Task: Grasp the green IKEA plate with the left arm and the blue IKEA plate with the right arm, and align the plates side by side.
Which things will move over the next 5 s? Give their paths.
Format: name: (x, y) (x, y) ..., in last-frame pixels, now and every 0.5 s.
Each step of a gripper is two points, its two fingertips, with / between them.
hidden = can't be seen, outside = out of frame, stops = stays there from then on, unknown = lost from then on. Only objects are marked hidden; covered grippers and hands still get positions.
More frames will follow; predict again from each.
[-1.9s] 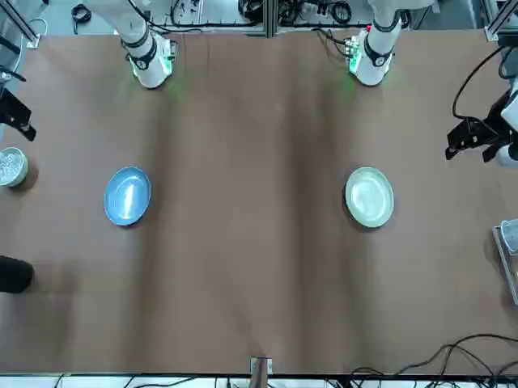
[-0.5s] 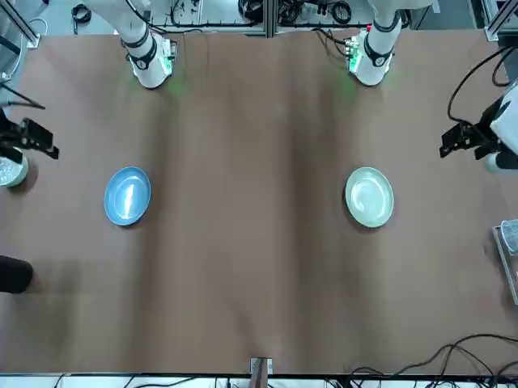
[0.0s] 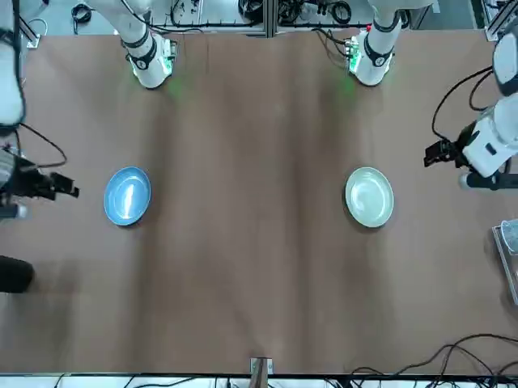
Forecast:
blue plate: (127, 196) (127, 196) (127, 196) (127, 196) (137, 196) (153, 196) (168, 195) (185, 193) (203, 191) (220, 189) (242, 186)
left gripper: (78, 194)/(54, 197) (99, 192)/(82, 194) (105, 190)/(91, 193) (114, 193)/(105, 196) (125, 197)/(119, 199) (139, 197)/(133, 199) (151, 197)/(147, 200) (168, 198)/(164, 200) (186, 199)/(182, 201) (203, 200)/(199, 202) (225, 199)/(221, 201)
right gripper: (426, 165)/(457, 167) (410, 169)/(437, 171) (397, 173)/(418, 175) (388, 181)/(404, 181) (382, 184)/(395, 185) (377, 189)/(388, 190) (373, 193)/(383, 194) (370, 196)/(379, 197) (366, 198)/(376, 199) stops

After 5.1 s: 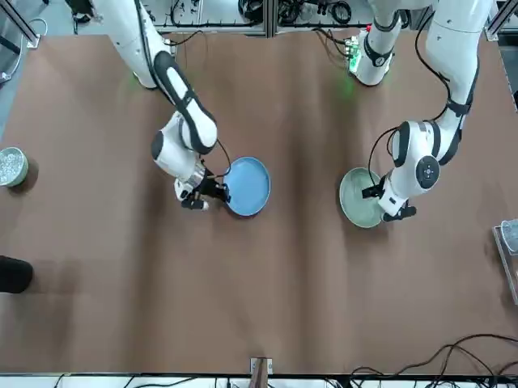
blue plate: (247, 186) (253, 192) (263, 195) (272, 198) (279, 201) stops
pale green plate: (363, 197) (357, 199) (346, 201) (335, 204) (329, 207) (328, 209) (329, 211) (329, 212) stops
left gripper: (230, 199)/(226, 200) (236, 203)/(232, 205) (245, 202)/(241, 205) (254, 204)/(250, 205) (262, 204)/(257, 206) (264, 206)/(260, 207) (265, 207)/(261, 209) (265, 209)/(261, 211) (264, 212)/(259, 213) (261, 214)/(253, 216) (253, 220)/(239, 224)
right gripper: (363, 196)/(372, 197) (358, 200)/(367, 200) (347, 204)/(357, 205) (335, 207)/(345, 208) (328, 209)/(338, 210) stops

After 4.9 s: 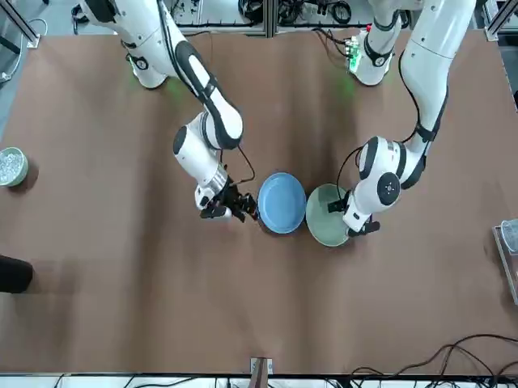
left gripper: (258, 218)/(244, 221) (234, 228)/(220, 234) (199, 220)/(184, 232) (149, 207)/(130, 221) (101, 183)/(75, 194) (68, 158)/(35, 164) (54, 150)/(18, 153) (43, 144)/(4, 144) (41, 143)/(2, 143) stops
right gripper: (329, 210)/(338, 212) (329, 209)/(341, 212) (334, 210)/(352, 213) (356, 212)/(379, 213) (384, 208)/(411, 205) (408, 197)/(438, 192) (427, 181)/(460, 180) (445, 165)/(481, 166) (453, 151)/(490, 153) (449, 162)/(485, 162) (452, 162)/(488, 162)

